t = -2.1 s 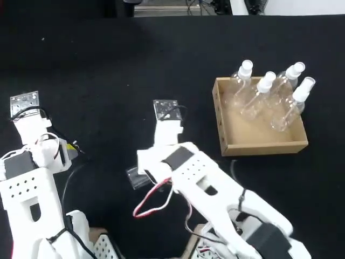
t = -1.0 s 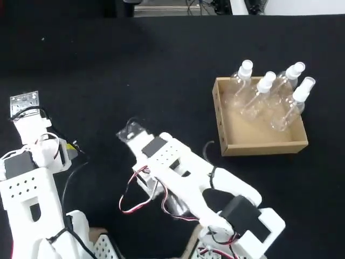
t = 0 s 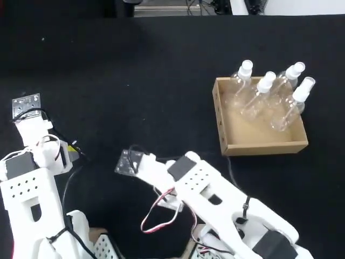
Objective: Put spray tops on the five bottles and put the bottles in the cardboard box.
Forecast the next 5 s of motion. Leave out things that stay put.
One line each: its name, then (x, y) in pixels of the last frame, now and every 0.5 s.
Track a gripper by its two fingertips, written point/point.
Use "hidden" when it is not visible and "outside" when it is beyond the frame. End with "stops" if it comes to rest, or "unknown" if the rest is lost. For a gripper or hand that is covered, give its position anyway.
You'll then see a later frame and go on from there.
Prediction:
clear plastic bottle: hidden hidden hidden (149, 158) (135, 153) (135, 153) (135, 153) (136, 154) (135, 151) (138, 144) (145, 144)
white spray top with tube: (45, 173) (45, 173) (45, 173) (45, 173) (45, 173) (45, 173) (47, 173) (48, 176) (42, 169) (65, 102) (98, 76)
left gripper: (70, 151)/(59, 158) (70, 151)/(59, 158) (68, 152)/(56, 160) (52, 158)/(41, 171) (27, 168)/(31, 192) (23, 178)/(37, 194) (26, 180)/(35, 192) (27, 180)/(34, 192) (22, 163)/(22, 175) (49, 77)/(40, 87) (100, 52)/(86, 58)
right gripper: (177, 204)/(186, 187) (182, 205)/(190, 188) (176, 194)/(185, 178) (141, 164)/(156, 149) (126, 154)/(142, 140) (126, 154)/(142, 140) (126, 154)/(142, 140) (127, 155)/(143, 141) (125, 149)/(141, 137) (126, 143)/(145, 131) (134, 151)/(153, 138)

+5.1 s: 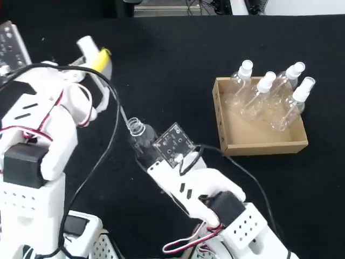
clear plastic bottle: (146, 144) (146, 145) (146, 145) (146, 145) (146, 145) (146, 145) (146, 145) (146, 145) (143, 138) (139, 128) (135, 117)
white spray top with tube: (102, 73) (113, 63) (114, 65) (114, 67) (115, 70) (113, 68) (115, 82) (128, 112) (133, 118) (131, 107) (130, 97)
left gripper: (107, 50)/(92, 56) (121, 40)/(102, 44) (121, 43)/(102, 47) (121, 46)/(102, 50) (122, 49)/(102, 53) (120, 46)/(101, 50) (122, 62)/(102, 66) (160, 96)/(119, 102) (158, 111)/(112, 120) (128, 113)/(90, 126) (98, 115)/(68, 131)
right gripper: (135, 153)/(154, 139) (135, 153)/(154, 139) (135, 153)/(154, 139) (135, 153)/(154, 139) (135, 153)/(154, 139) (135, 153)/(154, 139) (135, 153)/(154, 139) (135, 153)/(154, 139) (132, 145)/(152, 132) (127, 133)/(147, 121) (122, 120)/(143, 109)

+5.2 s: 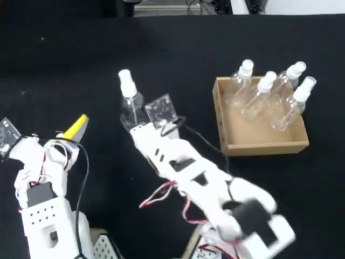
clear plastic bottle: (133, 113) (133, 117) (131, 118) (129, 117) (129, 114) (127, 114) (124, 114) (114, 109) (109, 107) stops
white spray top with tube: (129, 93) (131, 99) (128, 101) (126, 100) (125, 95) (122, 95) (119, 96) (108, 91) (102, 91) stops
left gripper: (86, 115)/(59, 133) (85, 115)/(59, 133) (84, 115)/(57, 133) (80, 116)/(54, 134) (75, 116)/(49, 135) (73, 116)/(47, 136) (73, 116)/(47, 136) (56, 119)/(32, 141) (26, 125)/(7, 151) (16, 132)/(4, 158) (6, 139)/(2, 164)
right gripper: (120, 115)/(141, 105) (119, 116)/(141, 104) (117, 117)/(139, 105) (116, 117)/(138, 105) (116, 116)/(139, 104) (113, 116)/(136, 103) (110, 115)/(133, 102) (100, 108)/(121, 95) (95, 107)/(115, 92) stops

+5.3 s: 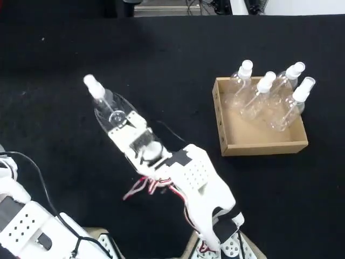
clear plastic bottle: (110, 109) (135, 91) (205, 74) (287, 63) hidden hidden hidden hidden hidden hidden hidden
white spray top with tube: (100, 94) (129, 71) (205, 48) (294, 35) hidden hidden hidden hidden hidden hidden hidden
right gripper: (95, 108)/(115, 93) (118, 91)/(144, 76) (184, 72)/(217, 65) (263, 60)/(300, 64) outside outside outside outside outside outside outside

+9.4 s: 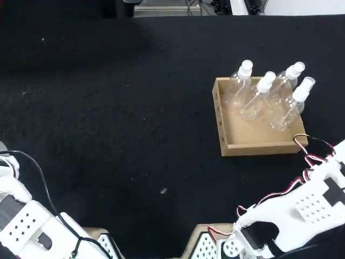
clear plastic bottle: hidden hidden hidden hidden hidden hidden (302, 121) (256, 119) (247, 118) (244, 116) (242, 113)
white spray top with tube: hidden hidden hidden hidden hidden hidden (310, 106) (261, 105) (251, 104) (246, 101) (243, 98)
right gripper: outside outside outside outside outside outside (290, 104)/(316, 114) (242, 104)/(271, 107) (233, 103)/(262, 104) (230, 103)/(259, 103) (228, 102)/(256, 101)

